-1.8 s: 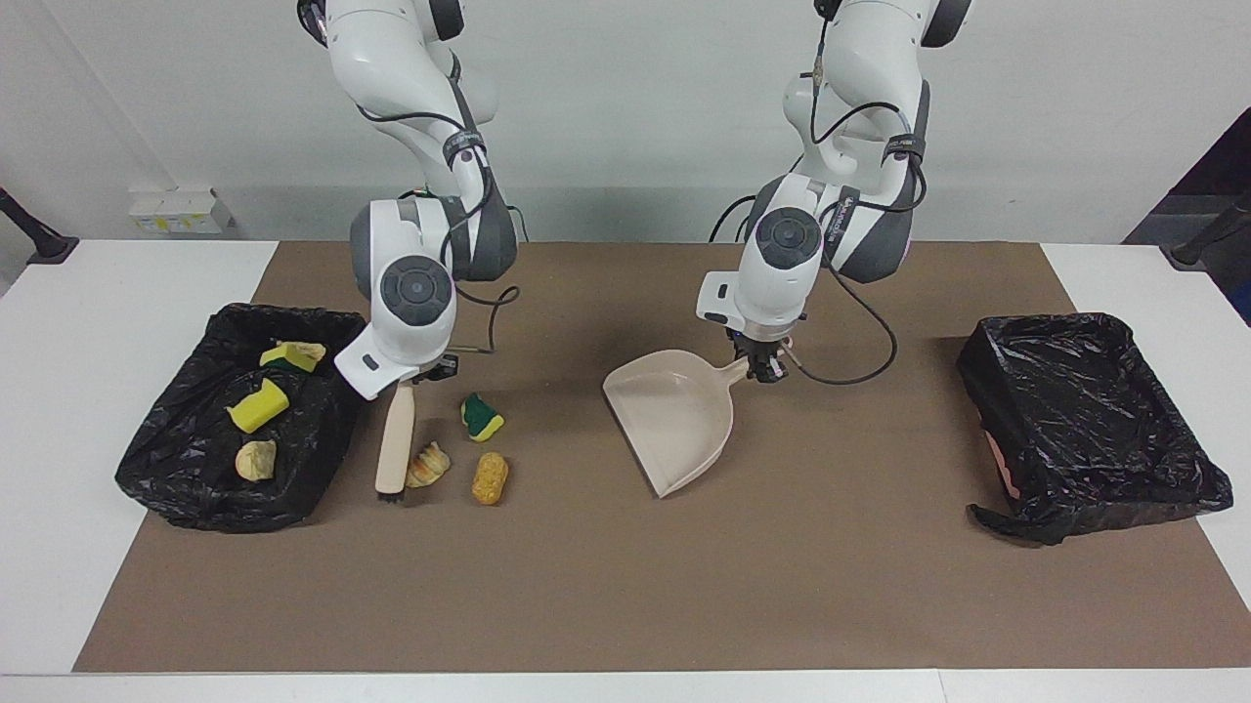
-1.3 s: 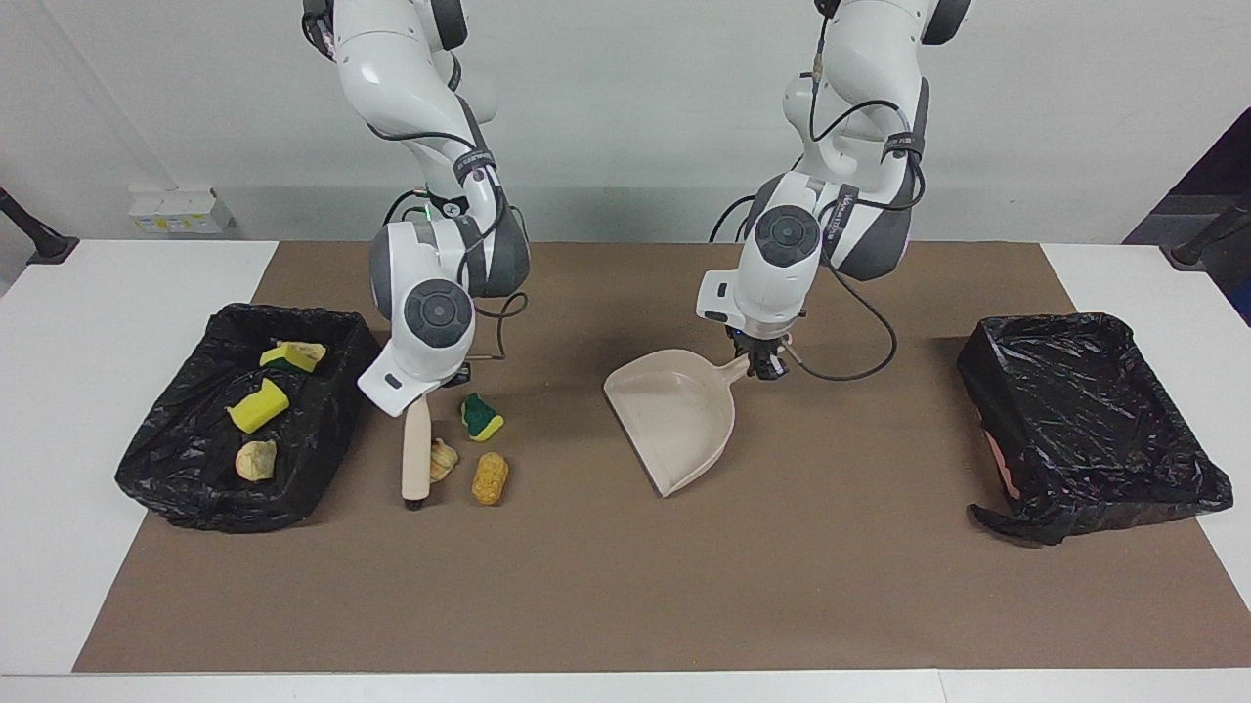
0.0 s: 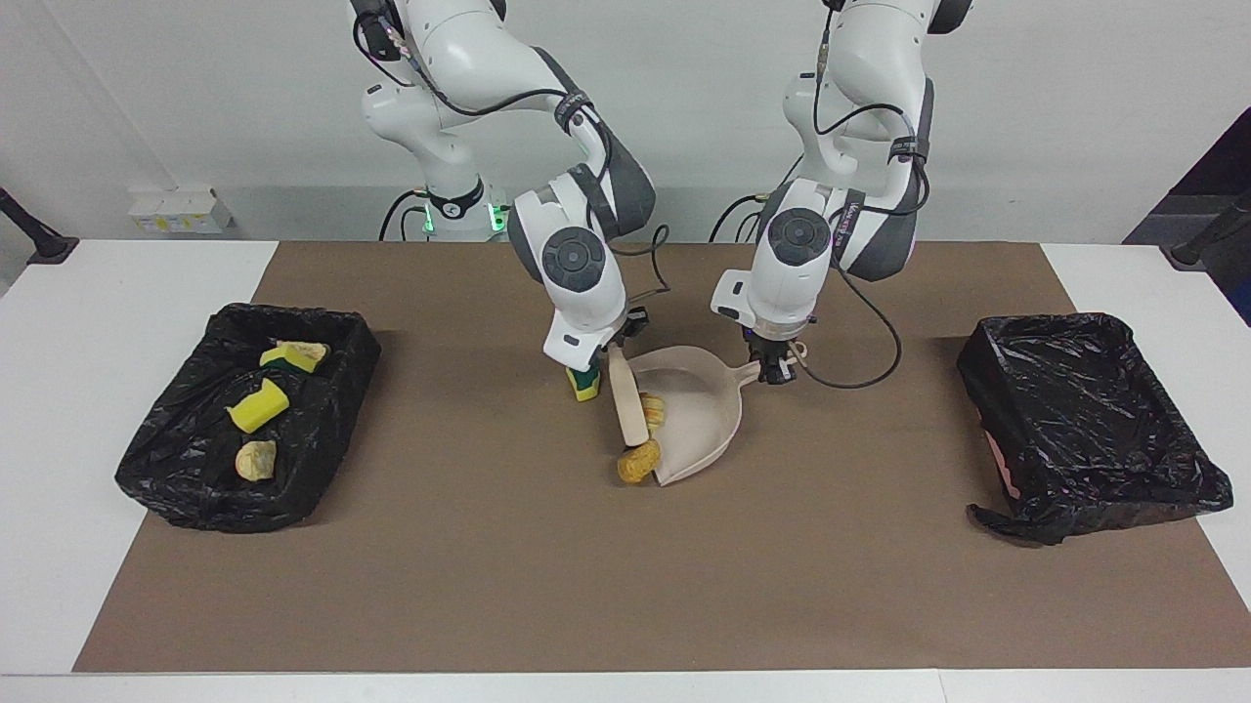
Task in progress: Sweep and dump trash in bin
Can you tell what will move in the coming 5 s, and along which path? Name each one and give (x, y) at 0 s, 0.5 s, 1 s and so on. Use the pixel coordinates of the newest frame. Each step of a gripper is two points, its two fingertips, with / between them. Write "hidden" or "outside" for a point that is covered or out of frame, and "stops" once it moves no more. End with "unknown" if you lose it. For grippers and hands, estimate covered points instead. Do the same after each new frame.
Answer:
beige hand brush: (625, 391) (667, 369) (578, 347) (550, 338) (579, 337) (633, 329) (650, 327) (601, 361) (564, 408) (572, 433) (596, 453)
beige dustpan: (686, 408) (688, 408) (690, 401) (691, 385) (691, 363) (688, 361) (691, 367) (696, 378) (698, 389) (704, 391) (711, 387)
green and yellow sponge: (582, 379) (584, 377) (584, 377) (586, 377) (603, 379) (659, 379) (693, 381) (700, 391) (706, 401) (712, 402) (721, 398)
small croissant piece: (649, 410) (671, 404) (674, 395) (673, 379) (674, 358) (688, 349) (698, 351) (700, 360) (704, 371) (709, 372) (717, 365)
golden oblong bread roll: (637, 461) (624, 475) (614, 475) (614, 475) (614, 475) (614, 475) (614, 475) (614, 475) (614, 475) (618, 475) (627, 475)
robot's left gripper: (759, 368)/(767, 383) (764, 370)/(771, 385) (764, 368)/(770, 384) (764, 353)/(771, 368) (760, 327)/(767, 341) (754, 318)/(761, 332) (756, 329)/(764, 342) (757, 333)/(767, 346) (763, 343)/(774, 356) (770, 336)/(781, 348) (773, 332)/(784, 345)
robot's right gripper: (650, 322)/(664, 317) (581, 301)/(596, 299) (517, 302)/(531, 302) (551, 289)/(564, 288) (568, 298)/(582, 298) (623, 292)/(636, 290) (637, 283)/(651, 280) (569, 320)/(585, 318) (540, 366)/(555, 362) (546, 409)/(561, 405) (570, 421)/(583, 416)

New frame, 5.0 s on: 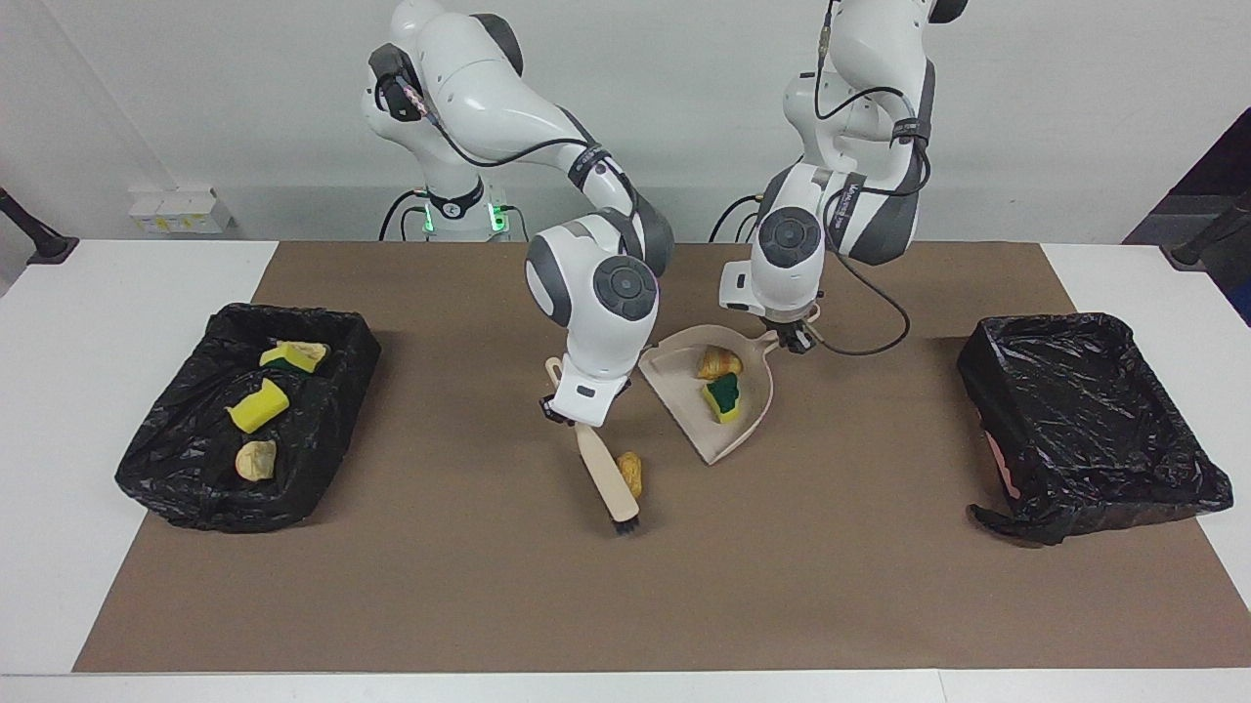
beige hand brush: (596, 453) (563, 459) (617, 437) (671, 396) (660, 382) (622, 381) (631, 351) (663, 301) stops
beige dustpan: (711, 387) (711, 387) (713, 387) (713, 389) (734, 402) (767, 414) (819, 403) (878, 388) (889, 384) (911, 374) (941, 363)
green and yellow sponge: (721, 398) (721, 398) (724, 398) (738, 396) (764, 409) (797, 426) (850, 415) (909, 402) (921, 397) (943, 388) (974, 374)
small croissant piece: (717, 365) (717, 365) (719, 365) (718, 368) (738, 381) (772, 395) (824, 381) (883, 366) (891, 362) (913, 353) (941, 339)
golden oblong bread roll: (628, 475) (624, 475) (655, 454) (716, 421) (748, 417) (767, 424) (818, 413) (876, 400) (887, 397) (909, 386) (939, 374)
robot's left gripper: (773, 332)/(784, 345) (774, 332)/(785, 344) (776, 332)/(787, 345) (775, 340)/(786, 353) (788, 360)/(799, 374) (845, 373)/(855, 388) (916, 349)/(927, 366) (964, 343)/(975, 360) (977, 333)/(989, 351) (1006, 320)/(1018, 338) (1038, 302)/(1052, 320)
robot's right gripper: (569, 421)/(583, 416) (536, 426)/(550, 421) (603, 397)/(614, 390) (663, 352)/(674, 345) (643, 344)/(658, 341) (612, 326)/(627, 326) (638, 290)/(652, 290) (658, 264)/(671, 265) (652, 271)/(669, 272) (625, 291)/(675, 287) (492, 299)/(554, 301)

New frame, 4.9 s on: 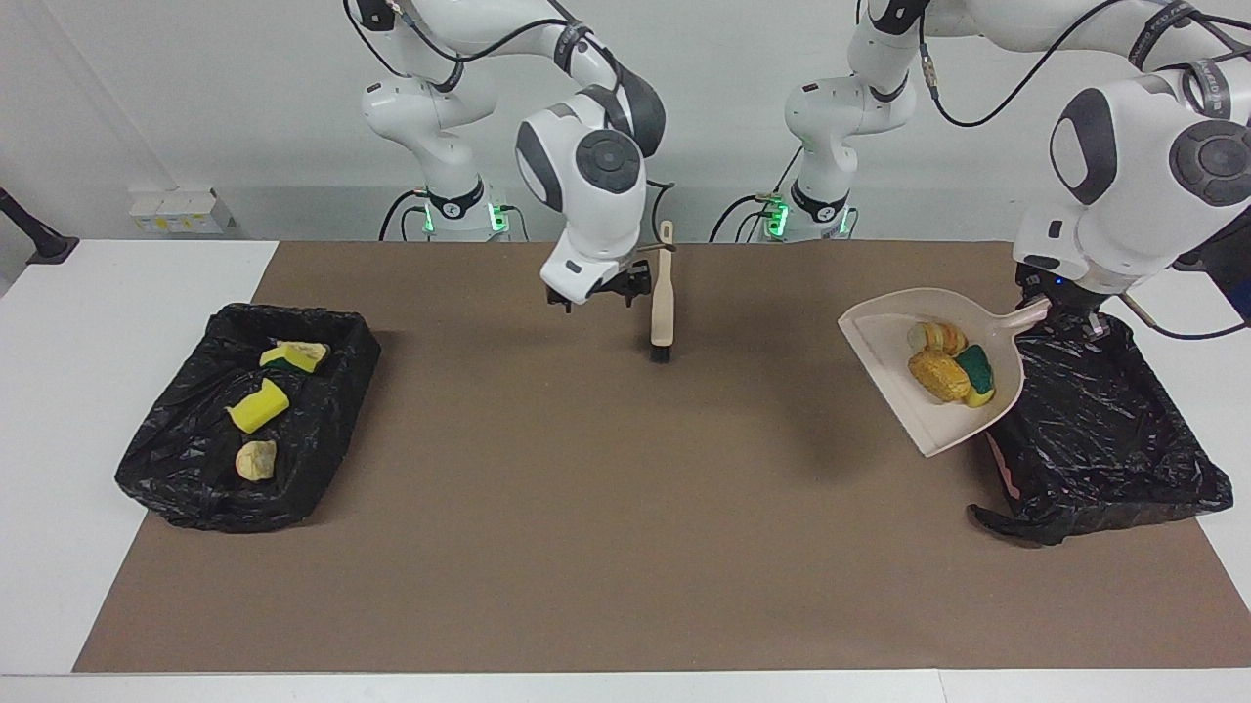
beige dustpan: (940, 363) (948, 355) (1033, 350) (1098, 353) (1135, 372) (1179, 362) (1200, 337) (1195, 343) (1174, 353) (1127, 342) (1037, 359)
green and yellow sponge: (973, 375) (981, 367) (1070, 366) (1138, 370) (1153, 388) (1178, 375) (1189, 349) (1157, 359) (1122, 382) (1114, 404) (1112, 410)
small croissant piece: (940, 340) (950, 332) (1035, 329) (1100, 334) (1077, 362) (1034, 371) (1020, 362) stops
golden oblong bread roll: (938, 375) (948, 366) (1033, 361) (1097, 364) (1070, 399) (1042, 424) stops
robot's left gripper: (1037, 304)/(1051, 322) (1055, 297)/(1069, 316) (1155, 298)/(1169, 316) (1247, 320)/outside outside outside outside (1246, 278)/outside outside (1231, 237)/(1249, 256) (1106, 286)/(1121, 303)
robot's right gripper: (511, 304)/(571, 304) (379, 258)/(445, 270) (333, 243)/(400, 256) stops

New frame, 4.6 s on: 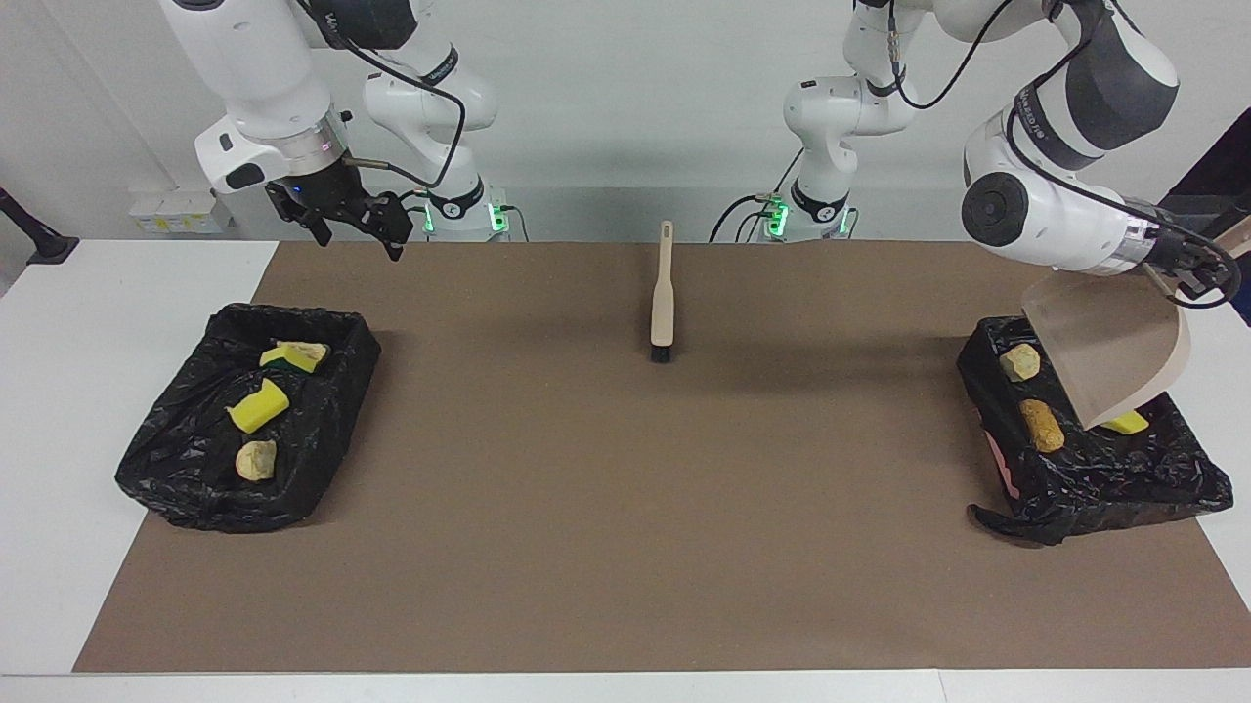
beige dustpan: (1114, 340) (1009, 365) (922, 390) (834, 406) (743, 424) (717, 455) (708, 473) (677, 478) stops
robot's left gripper: (1202, 250)/(1220, 268) (1071, 299)/(1086, 315) (985, 317)/(1004, 330) (865, 320)/(884, 329) (735, 347)/(753, 352) (697, 371)/(715, 373) (675, 391)/(693, 390) (651, 401)/(688, 404) (711, 405)/(765, 405) (828, 354)/(888, 356) (915, 282)/(980, 287)

